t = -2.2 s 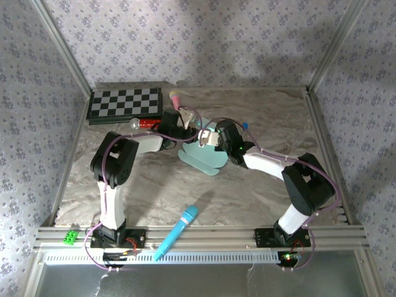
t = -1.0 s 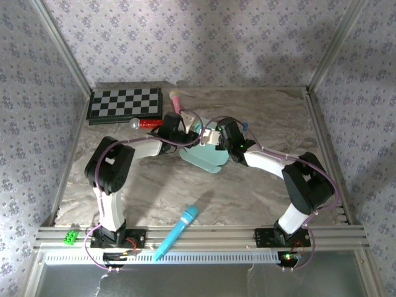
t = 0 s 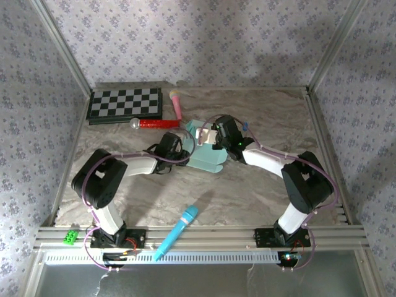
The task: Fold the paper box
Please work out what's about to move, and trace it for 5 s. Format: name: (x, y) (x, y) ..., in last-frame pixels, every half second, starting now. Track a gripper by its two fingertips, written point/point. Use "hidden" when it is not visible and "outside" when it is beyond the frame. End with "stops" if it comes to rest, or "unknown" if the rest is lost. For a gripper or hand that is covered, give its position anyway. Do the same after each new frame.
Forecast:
robot's left gripper: (182, 156)/(187, 156) (183, 162)/(189, 162) (158, 135)/(167, 135) (173, 134)/(182, 139) (181, 131)/(188, 136) (183, 128)/(190, 133) (187, 127)/(194, 132) (191, 127)/(195, 131) (192, 128)/(194, 130) stops
robot's right gripper: (212, 131)/(212, 131) (210, 132)/(210, 132) (210, 131)/(210, 130) (209, 130)/(209, 130) (209, 130)/(209, 130) (209, 131)/(209, 130) (209, 131)/(209, 130) (210, 131)/(210, 131) (210, 133)/(210, 132) (209, 133)/(209, 133) (209, 133)/(212, 123)

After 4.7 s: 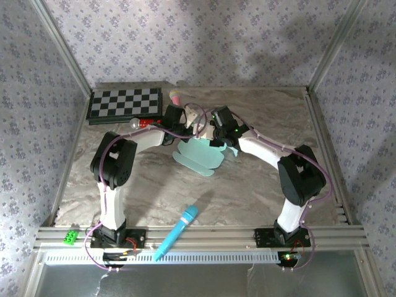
mint green paper box: (204, 147) (205, 150) (204, 150) (202, 149) (200, 148) (201, 145) (202, 138) (201, 134) stops
robot's left gripper: (192, 130)/(193, 130) (192, 132)/(193, 132) (191, 132)/(192, 133) (190, 132)/(191, 132) (188, 131)/(188, 132) (188, 130)/(188, 130) (185, 125)/(186, 125) (178, 125)/(178, 125) (178, 127)/(178, 127) stops
robot's right gripper: (209, 134)/(209, 133) (220, 124)/(227, 114) (249, 137)/(256, 132) (235, 151)/(240, 146) (226, 148)/(230, 143) (232, 143)/(237, 139) (240, 134)/(247, 132) (235, 137)/(241, 138) (226, 135)/(231, 136) (226, 142)/(230, 143) (230, 137)/(230, 137)

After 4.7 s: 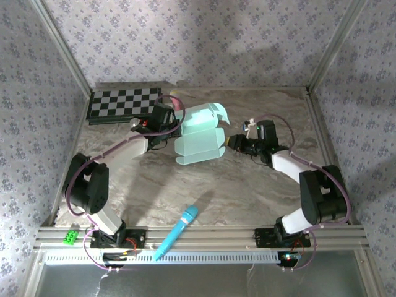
mint green paper box: (200, 132) (202, 133) (203, 134) (203, 135) (203, 137) (204, 139) (205, 140) (208, 138) (210, 137) (212, 135) (211, 132)
robot's left gripper: (176, 127)/(177, 127) (176, 128)/(176, 128) (178, 128)/(178, 128) (179, 129)/(180, 129) (182, 124)/(182, 125) (184, 125)/(185, 125) stops
robot's right gripper: (227, 141)/(230, 142) (224, 139)/(224, 139) (226, 143)/(227, 143) (227, 143)/(228, 144) (243, 130)/(248, 131) (232, 136)/(238, 131) (224, 134)/(230, 129) (222, 130)/(227, 125) (222, 124)/(228, 119) (224, 118)/(225, 117) (223, 113)/(224, 112)

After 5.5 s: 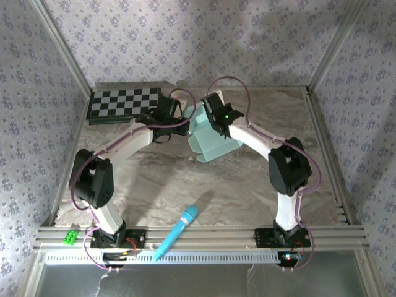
robot's right gripper: (224, 111)/(225, 110) (221, 116)/(223, 115) (220, 120)/(225, 118) (222, 118)/(224, 117) (225, 116)/(227, 116) (224, 119)/(226, 119) (223, 120)/(230, 118) (224, 119)/(232, 117) (221, 117)/(230, 115) (219, 116)/(228, 114) (223, 114)/(225, 114)

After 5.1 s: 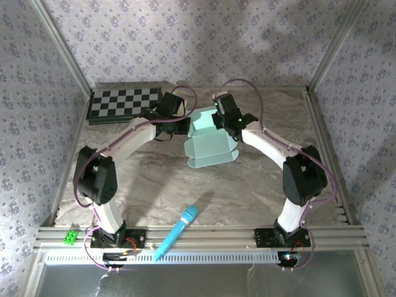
robot's right gripper: (223, 114)/(225, 114) (224, 112)/(226, 112) (220, 115)/(224, 114) (216, 119)/(226, 116) (214, 122)/(225, 119) (210, 120)/(225, 116) (217, 118)/(228, 115) (218, 122)/(224, 120) (217, 121)/(225, 118) (218, 119)/(225, 116) (221, 116)/(222, 115)

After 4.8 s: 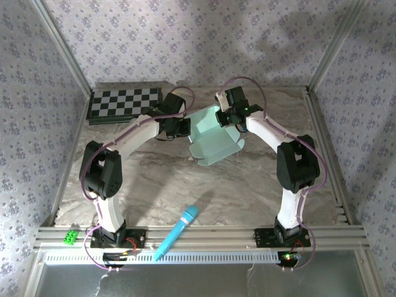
mint green paper box: (213, 135) (214, 134) (216, 134) (217, 135) (216, 139) (216, 146) (214, 148) (214, 147) (213, 145) (211, 145) (207, 145)
robot's left gripper: (187, 133)/(187, 133) (188, 132)/(188, 132) (189, 132)/(189, 132) (188, 132)/(188, 132) (186, 134)/(186, 134) (172, 143)/(180, 142) (178, 144)/(186, 142) (181, 146)/(189, 144) (187, 141)/(193, 139) (187, 141)/(192, 141) (184, 143)/(185, 143)
robot's right gripper: (220, 116)/(223, 115) (221, 115)/(223, 115) (224, 116)/(226, 115) (238, 119)/(238, 118) (233, 125)/(233, 125) (228, 135)/(229, 135) (226, 137)/(226, 137) (225, 137)/(226, 137) (224, 138)/(225, 138) (222, 139)/(223, 139) (218, 141)/(219, 141)

